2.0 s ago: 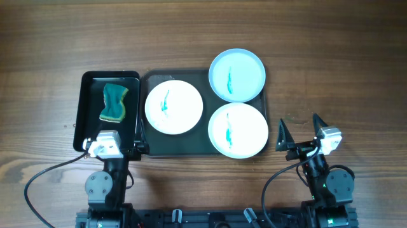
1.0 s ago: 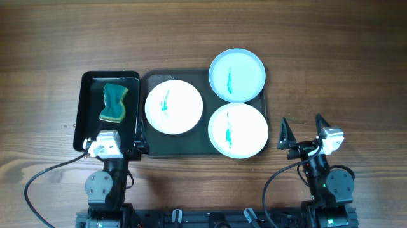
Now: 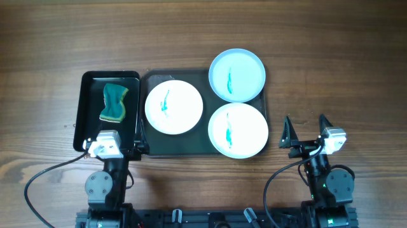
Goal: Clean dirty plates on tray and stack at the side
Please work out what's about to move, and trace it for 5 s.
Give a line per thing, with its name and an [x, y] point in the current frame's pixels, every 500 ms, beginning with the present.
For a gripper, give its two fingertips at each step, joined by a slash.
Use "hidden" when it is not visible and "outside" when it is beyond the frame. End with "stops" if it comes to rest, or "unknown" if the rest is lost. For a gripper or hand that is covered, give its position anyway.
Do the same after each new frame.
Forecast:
green and yellow sponge: [114, 103] [114, 103] [114, 103] [114, 103] [114, 103] [114, 103] [114, 104] [113, 105] [113, 106] [113, 105] [149, 86]
robot's left gripper: [104, 122]/[138, 120] [105, 121]/[139, 120] [101, 117]/[137, 117] [95, 102]/[133, 99] [115, 92]/[148, 88] [90, 96]/[123, 85] [89, 101]/[120, 89] [99, 99]/[119, 95] [111, 103]/[122, 102] [115, 99]/[115, 99] [152, 81]/[152, 81]
robot's right gripper: [287, 117]/[319, 115] [285, 118]/[317, 115] [283, 118]/[317, 112] [276, 103]/[309, 97] [248, 90]/[268, 90] [199, 100]/[209, 100] [200, 108]/[205, 108] [201, 108]/[201, 108] [201, 108]/[201, 108] [201, 108]/[201, 108] [207, 108]/[207, 108]

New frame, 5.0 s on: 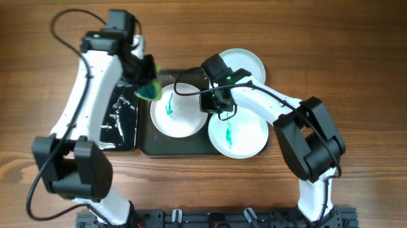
green and yellow sponge: [149, 86] [163, 103] [183, 112] [173, 113] [187, 100] [181, 107] [183, 108] [145, 108] [117, 94] [110, 95] [117, 94]
white plate: [179, 110] [180, 109] [180, 109] [180, 107] [182, 106] [181, 109] [181, 107] [181, 107] [184, 104] [183, 89] [197, 81]
robot's left gripper: [152, 81]/[152, 81] [167, 102]/[167, 102] [189, 110]/[189, 110] [167, 109]/[167, 109] [185, 93]/[185, 93] [180, 108]/[180, 108] [183, 101]/[183, 101] [145, 96]/[145, 96] [109, 86]/[109, 85] [105, 86]/[105, 86] [105, 86]/[105, 86]
robot's right gripper: [207, 108]/[207, 108] [208, 109]/[208, 109] [208, 108]/[208, 108] [207, 109]/[207, 109] [209, 108]/[210, 108] [208, 109]/[208, 109] [208, 108]/[208, 108] [208, 109]/[208, 109] [210, 94]/[210, 94] [203, 87]/[204, 86] [203, 86]/[203, 86]

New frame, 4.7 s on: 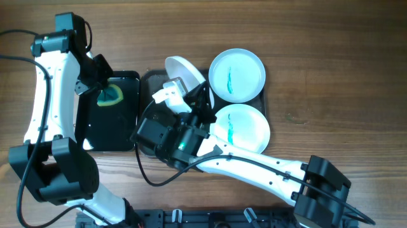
green and yellow sponge: [110, 95] [123, 93] [137, 92] [144, 92] [144, 92] [144, 92] [144, 92] [144, 92] [144, 92] [145, 93] [162, 102]
white plate: [189, 84] [204, 78] [252, 79] [300, 93] [302, 104] stops
white plate: [240, 132] [240, 132] [240, 132] [240, 132] [240, 132] [240, 132] [237, 134] [226, 133] [193, 121] [190, 114] [190, 113]
robot's left gripper: [105, 86]/[105, 86] [111, 85]/[111, 85] [138, 82]/[138, 82] [142, 81]/[142, 81] [142, 81]/[142, 81] [142, 82]/[142, 82] [142, 82]/[142, 82] [142, 82]/[142, 82] [142, 82]/[142, 82] [144, 82]/[144, 82] [169, 90]/[169, 90]
robot's right gripper: [206, 83]/[206, 83] [205, 89]/[205, 89] [300, 75]/[300, 75] [323, 113]/[323, 113] [314, 113]/[325, 121] [271, 127]/[281, 130] [264, 135]/[268, 135] [258, 140]/[259, 140] [222, 118]/[222, 118] [214, 113]/[219, 114] [217, 112]/[218, 112]

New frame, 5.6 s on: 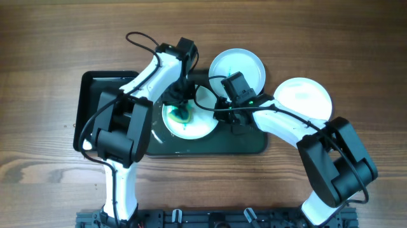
green and yellow sponge: [180, 113] [191, 117] [187, 116] [170, 110] [155, 100] [140, 90] [125, 84] [115, 84] stops
white plate: [190, 112] [193, 113] [191, 111] [190, 112] [190, 113] [190, 115] [192, 114] [197, 104] [201, 95] [200, 102] [216, 89]
robot's left gripper: [183, 107]/[183, 107] [205, 123]/[205, 123] [182, 99]/[182, 99] [188, 117]/[188, 117] [183, 97]/[183, 97] [151, 95]/[151, 95] [114, 74]/[114, 74] stops
robot's right gripper: [218, 113]/[218, 113] [220, 113]/[220, 113] [218, 113]/[218, 113] [218, 113]/[218, 113] [216, 114]/[217, 114] [214, 117]/[214, 117] [220, 115]/[221, 115] [226, 101]/[227, 101] [220, 90]/[220, 90] [220, 97]/[220, 97] [237, 87]/[237, 87]

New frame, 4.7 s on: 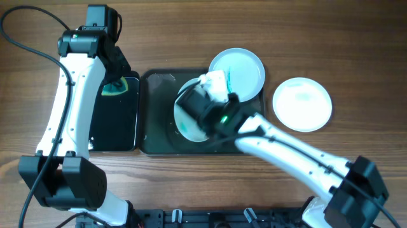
green and yellow sponge: [115, 85] [119, 85] [122, 85] [123, 85] [126, 84] [141, 84] [149, 84] [149, 84] [150, 85] [159, 92] [182, 114]
white plate: [199, 110] [235, 84] [303, 97] [305, 103] stops
light blue plate: [237, 75] [237, 75] [237, 75] [237, 75] [237, 75] [237, 75] [237, 74] [238, 72] [208, 93] [193, 108] [193, 108]
robot's left gripper: [109, 75]/[109, 75] [114, 75]/[114, 75] [117, 75]/[117, 75] [117, 74]/[118, 74] [119, 74]/[119, 74] [145, 74]/[145, 74] [146, 72]/[146, 72] [146, 73]/[146, 72] [146, 72]/[146, 72] [159, 82]/[159, 82] [181, 107]/[181, 107]
robot's right gripper: [223, 99]/[223, 99] [280, 79]/[280, 79] [348, 110]/[348, 110] [329, 114]/[333, 118] [316, 96]/[327, 103] [272, 73]/[283, 75] [262, 68]/[271, 69] [263, 71]/[263, 71] [236, 88]/[236, 88] [220, 109]/[221, 109] [219, 109]/[219, 109]

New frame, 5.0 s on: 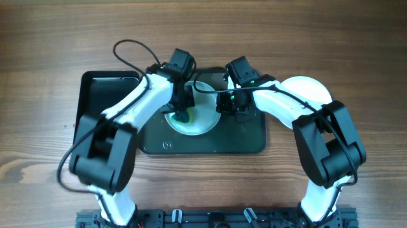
green and yellow sponge: [182, 114] [199, 118] [198, 104] [198, 113] [197, 117] [187, 103] [155, 100] [159, 100] stops
light blue plate: [193, 108] [192, 109] [191, 106] [191, 109] [191, 110] [192, 106] [196, 109] [211, 108] [225, 90] [224, 95] [248, 84]
robot's left gripper: [181, 107]/[181, 107] [203, 113]/[204, 113] [191, 98]/[191, 98] [170, 111]/[170, 111] [205, 113]/[205, 113] [181, 95]/[181, 95] [153, 90]/[153, 90] [158, 90]/[158, 90] stops
robot's right gripper: [219, 109]/[219, 109] [219, 109]/[219, 109] [218, 109]/[218, 109] [217, 110]/[217, 110] [218, 110]/[219, 110] [218, 109]/[218, 109] [224, 112]/[225, 112] [237, 101]/[237, 101] [244, 88]/[244, 88] [243, 93]/[243, 93] [281, 86]/[281, 86]

